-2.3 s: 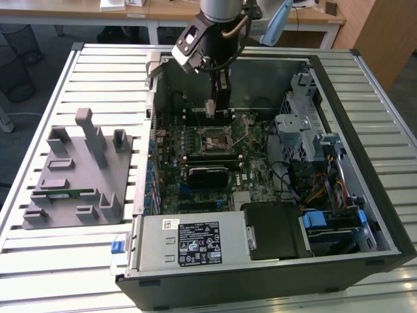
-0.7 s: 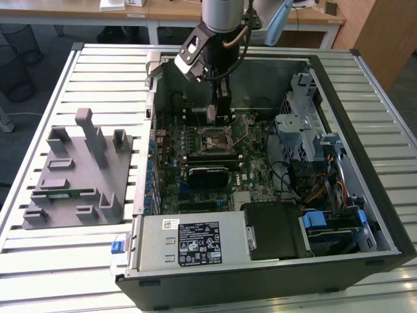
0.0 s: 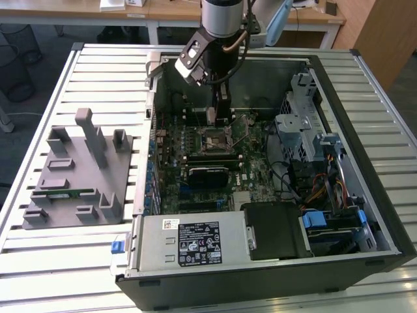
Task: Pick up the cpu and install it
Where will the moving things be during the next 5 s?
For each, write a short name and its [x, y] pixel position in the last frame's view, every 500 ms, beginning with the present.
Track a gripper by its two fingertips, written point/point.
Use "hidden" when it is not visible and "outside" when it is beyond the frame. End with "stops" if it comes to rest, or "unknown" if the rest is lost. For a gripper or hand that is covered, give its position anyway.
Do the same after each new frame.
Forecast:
square silver CPU: [216, 115] [216, 117] [216, 118] [216, 118] [216, 119] [216, 120] [216, 121] [216, 122] [216, 123] stops
black robot gripper: [218, 124]/[218, 109] [218, 125]/[218, 110] [218, 126]/[218, 111] [218, 127]/[218, 112] [218, 128]/[218, 113] [218, 128]/[218, 113] [218, 129]/[218, 114] [218, 130]/[218, 115] [218, 132]/[218, 117] stops

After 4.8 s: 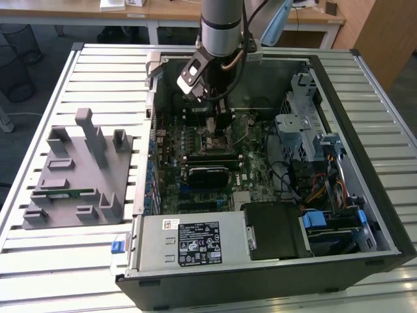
square silver CPU: [216, 125] [216, 126] [216, 128] [216, 130] [216, 132] [216, 133] [216, 134] stops
black robot gripper: [218, 133]/[218, 118] [218, 135]/[218, 120] [218, 136]/[218, 122] [218, 138]/[218, 123] [218, 140]/[218, 125] [218, 141]/[218, 126] [218, 142]/[218, 127] stops

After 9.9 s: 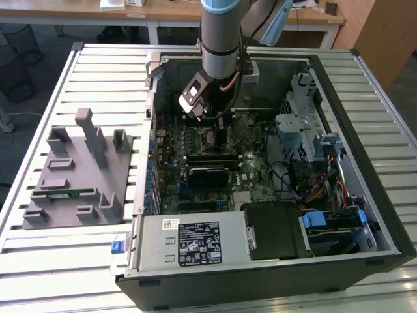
black robot gripper: [218, 147]/[218, 129] [218, 145]/[218, 128] [218, 142]/[218, 125] [218, 140]/[218, 123] [218, 138]/[218, 121] [218, 136]/[218, 119] [218, 134]/[218, 117] [218, 132]/[218, 116] [218, 130]/[218, 113] [218, 127]/[218, 111] [218, 125]/[218, 109]

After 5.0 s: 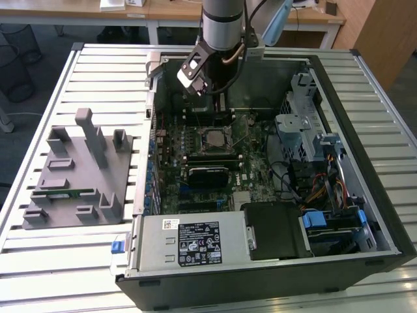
black robot gripper: [218, 125]/[218, 109] [218, 121]/[218, 104] [218, 120]/[218, 103] [219, 121]/[219, 105] [225, 122]/[224, 106] [228, 122]/[227, 106] [231, 122]/[230, 106] [234, 122]/[233, 105] [238, 121]/[236, 105] [240, 121]/[239, 105] [243, 121]/[242, 105]

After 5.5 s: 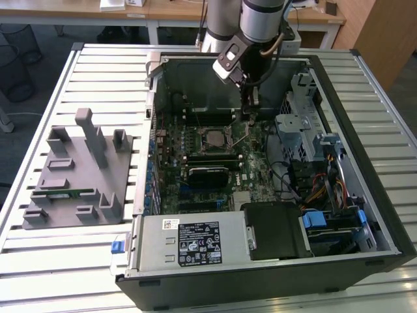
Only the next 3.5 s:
black robot gripper: [246, 121]/[244, 104] [249, 120]/[248, 104] [252, 119]/[250, 103] [253, 120]/[252, 104] [255, 122]/[253, 105] [255, 124]/[253, 108] stops

